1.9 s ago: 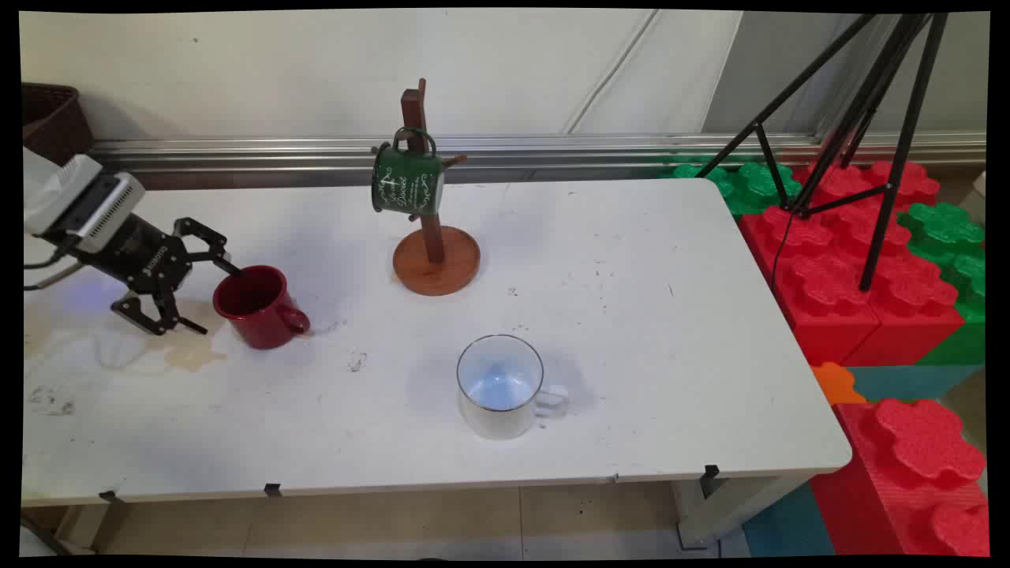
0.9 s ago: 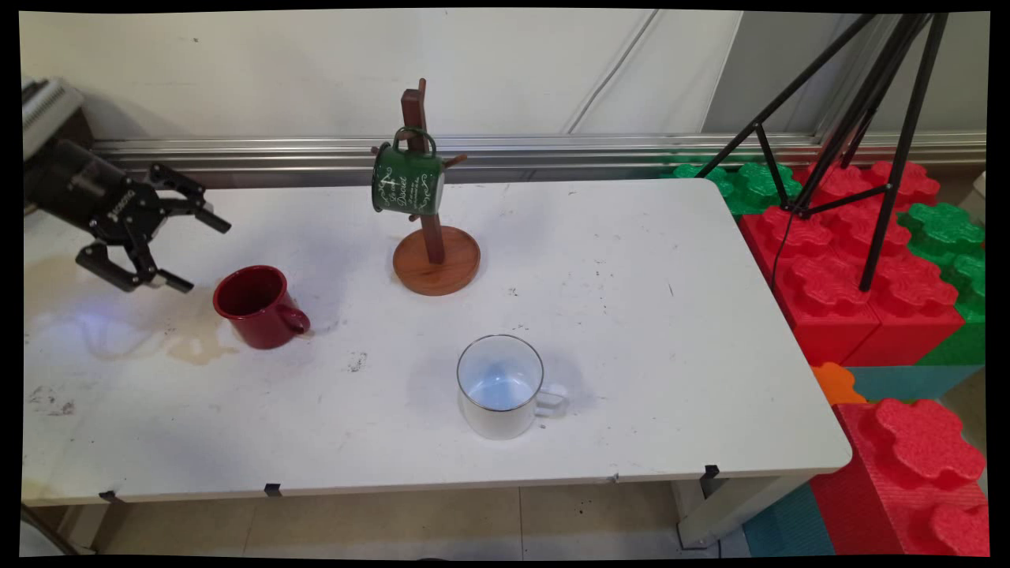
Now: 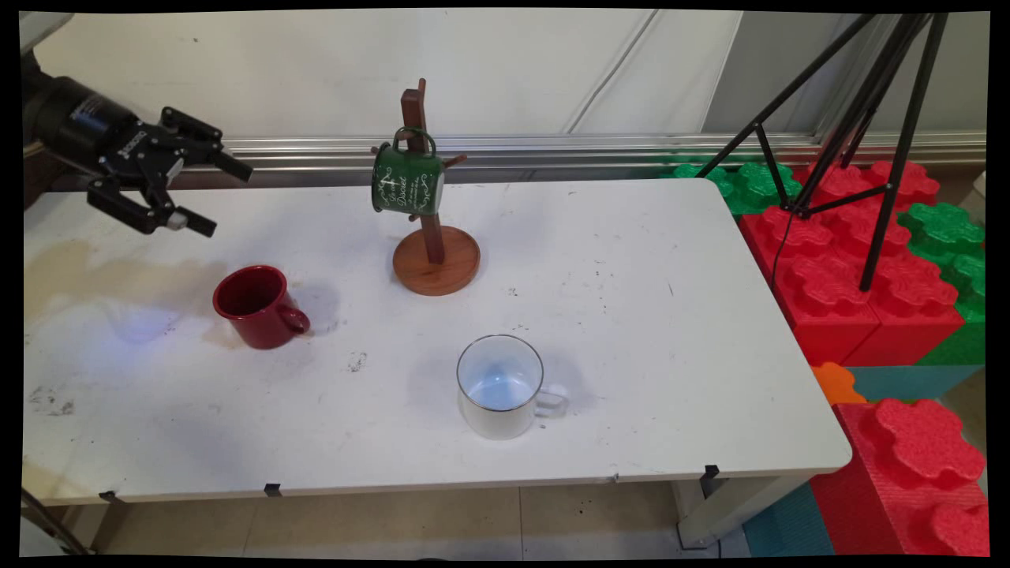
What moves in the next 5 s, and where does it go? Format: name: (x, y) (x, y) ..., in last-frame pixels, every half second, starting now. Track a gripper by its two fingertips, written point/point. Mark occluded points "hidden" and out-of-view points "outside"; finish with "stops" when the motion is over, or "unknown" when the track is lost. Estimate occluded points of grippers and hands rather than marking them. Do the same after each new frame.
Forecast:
black two-finger gripper: (249, 174)/(213, 230) (277, 158)/(246, 209) (312, 156)/(288, 203) (344, 161)/(326, 205) (370, 167)/(358, 210) (387, 170)/(380, 209) (397, 171)/(392, 204) (405, 173)/(400, 203) (411, 185)/(409, 201) (408, 191)/(410, 198) (403, 194)/(405, 202)

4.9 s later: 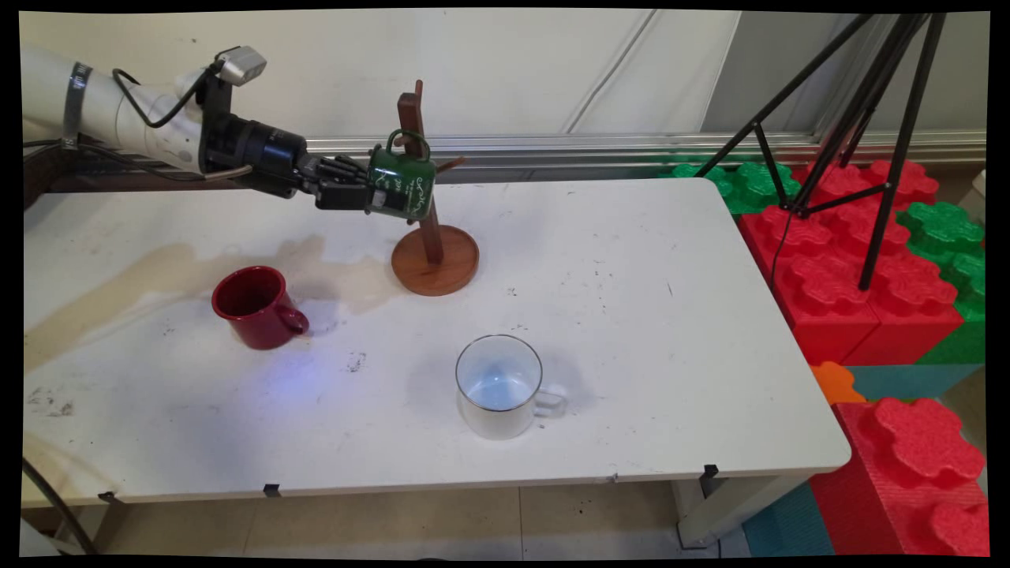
green mug with white lettering: (401, 181) (395, 180) (382, 183) (368, 185) (353, 187) (325, 183) (299, 179) (280, 177) (268, 183) (262, 197) (256, 211)
black two-finger gripper: (404, 194)/(406, 202) (398, 194)/(400, 202) (383, 199)/(384, 207) (367, 204)/(368, 212) (350, 208)/(350, 216) (322, 205)/(320, 213) (296, 202)/(293, 209) (277, 199)/(274, 206) (264, 204)/(261, 211) (257, 215)/(253, 222) (250, 227)/(245, 234)

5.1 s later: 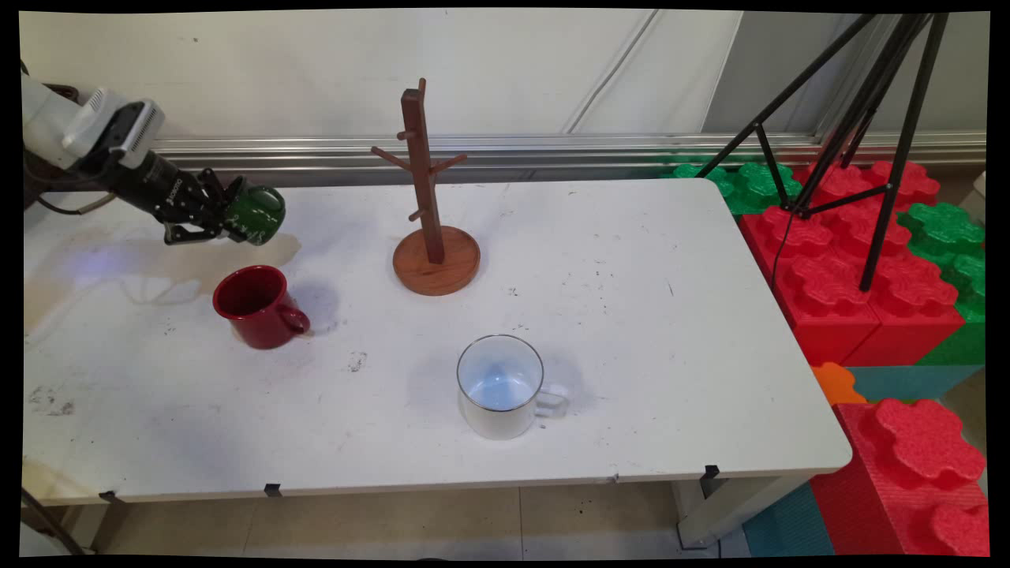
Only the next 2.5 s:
green mug with white lettering: (254, 215) (258, 225) (262, 234) (263, 240) stops
black two-finger gripper: (248, 230)/(243, 237) (250, 240)/(245, 247) (252, 250)/(247, 257) (252, 256)/(248, 262) (254, 251)/(238, 277) (256, 245)/(229, 290)

